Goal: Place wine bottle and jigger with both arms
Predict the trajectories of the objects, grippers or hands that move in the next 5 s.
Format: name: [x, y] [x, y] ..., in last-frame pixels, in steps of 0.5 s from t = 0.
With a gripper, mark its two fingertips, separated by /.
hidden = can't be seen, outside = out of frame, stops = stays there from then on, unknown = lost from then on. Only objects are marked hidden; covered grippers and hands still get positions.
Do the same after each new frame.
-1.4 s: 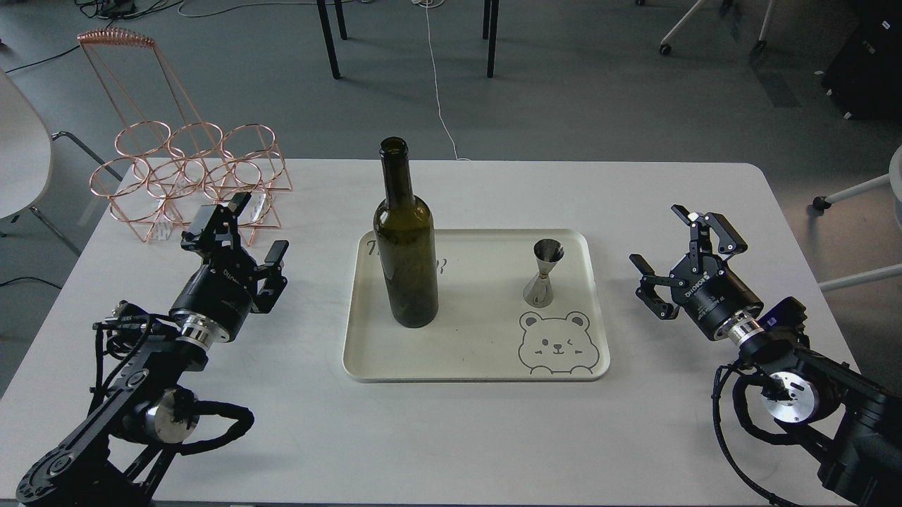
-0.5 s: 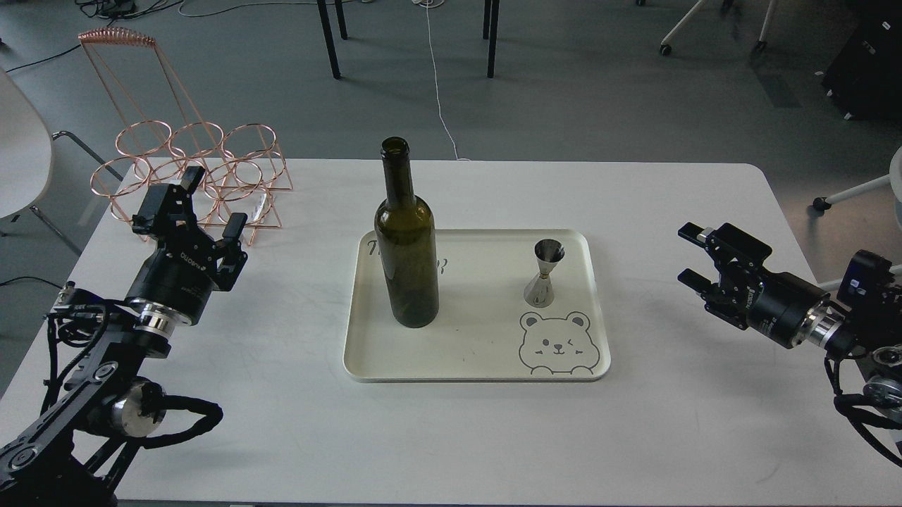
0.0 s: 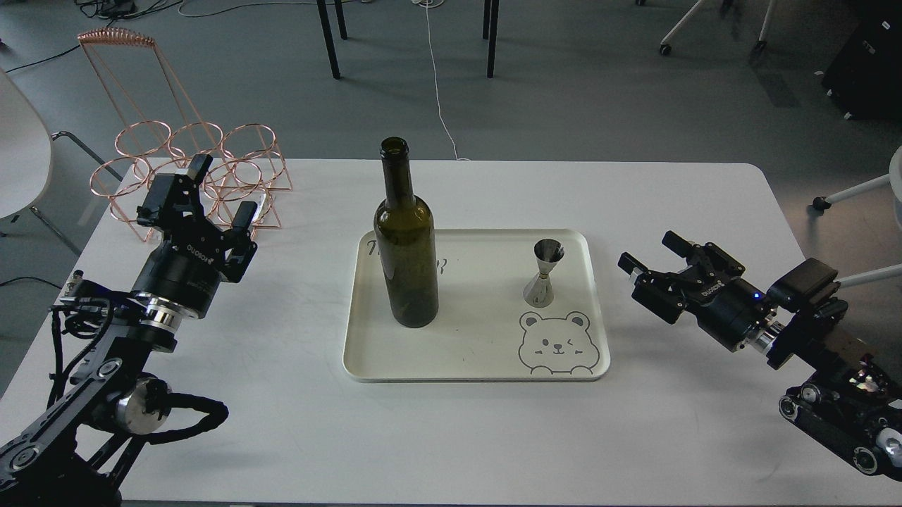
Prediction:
steel jigger: [543, 273] [543, 273] [543, 273] [543, 273] [548, 268] [608, 225] [695, 234] [733, 263] [734, 270] stops
robot's left gripper: [206, 153]/[253, 196] [208, 150]/[255, 193] [208, 150]/[255, 193] [209, 148]/[257, 191] [210, 146]/[258, 189] [210, 143]/[259, 186] [214, 141]/[263, 184] [216, 139]/[265, 182] stops
robot's right gripper: [627, 256]/[667, 237] [548, 287]/[583, 265] [517, 280]/[541, 262] [523, 276]/[540, 263] [538, 258]/[543, 255] [584, 206]/[589, 204] [695, 211]/[701, 210] [720, 244]/[727, 244] [713, 249]/[726, 248] [703, 254]/[740, 252] [721, 281]/[767, 277]

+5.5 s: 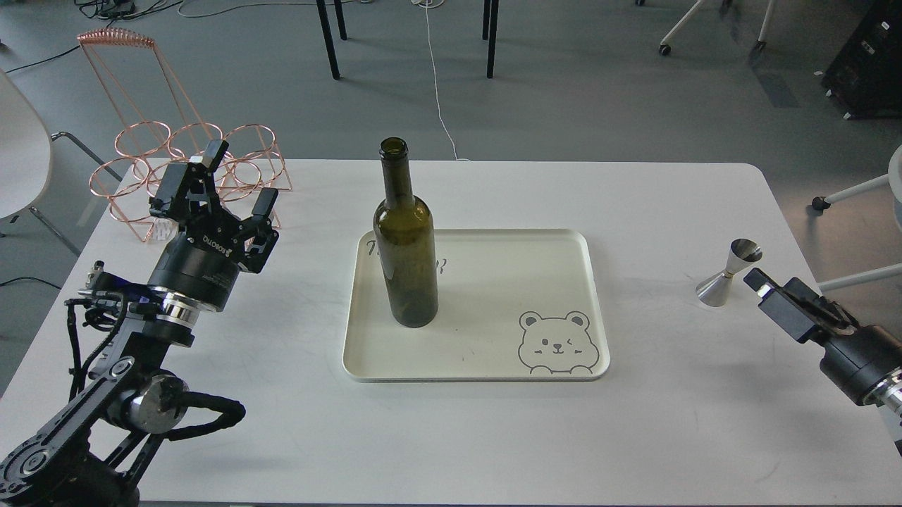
dark green wine bottle: [406, 245] [406, 245] [406, 245] [406, 245] [406, 245] [407, 230] [408, 210] [263, 88] [195, 77] [197, 82] [200, 93]
robot's left gripper: [223, 139]/[274, 182] [214, 130]/[261, 173] [314, 181]/[285, 171] [392, 195]/[355, 150] [437, 199]/[401, 159] [446, 179]/[433, 164] [443, 143]/[440, 139] outside outside outside outside
robot's right gripper: [754, 263]/[785, 277] [726, 100]/[692, 159] [681, 164]/[644, 216] [677, 172]/[641, 224] [676, 177]/[642, 229] [675, 181]/[640, 232] stops

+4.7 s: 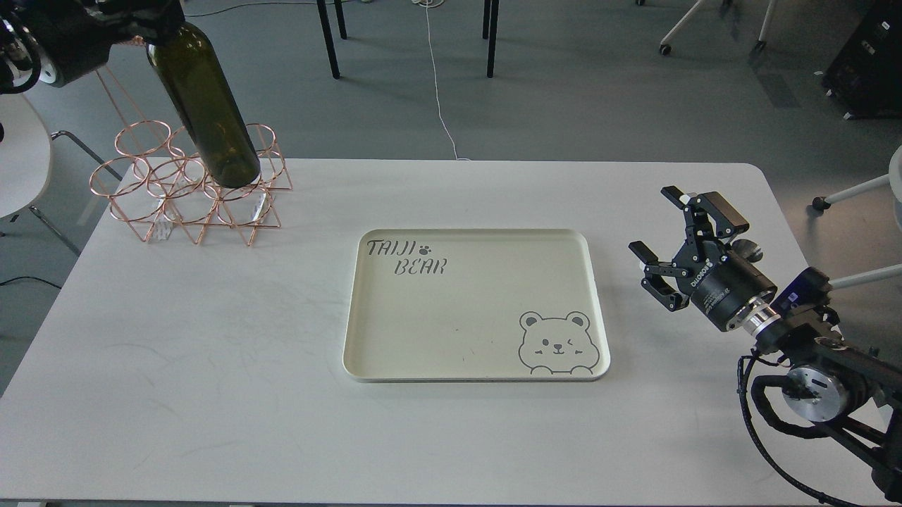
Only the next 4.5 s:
dark green wine bottle: [197, 86] [202, 98] [207, 111] [213, 127] [222, 151] [223, 156] stops
robot's left gripper: outside outside outside [214, 25]/[206, 23] [223, 59]/[211, 57] [234, 66]/[198, 59] [239, 64]/[188, 53] [185, 39]/[128, 22] outside [282, 70]/[320, 122]
robot's right gripper: [673, 187]/[640, 238] [673, 187]/[640, 238] [674, 190]/[642, 241] [674, 194]/[641, 244] [671, 201]/[639, 251] [670, 202]/[639, 252] [669, 202]/[638, 252] [672, 199]/[641, 249] [662, 178]/[624, 225] [678, 166]/[636, 210]

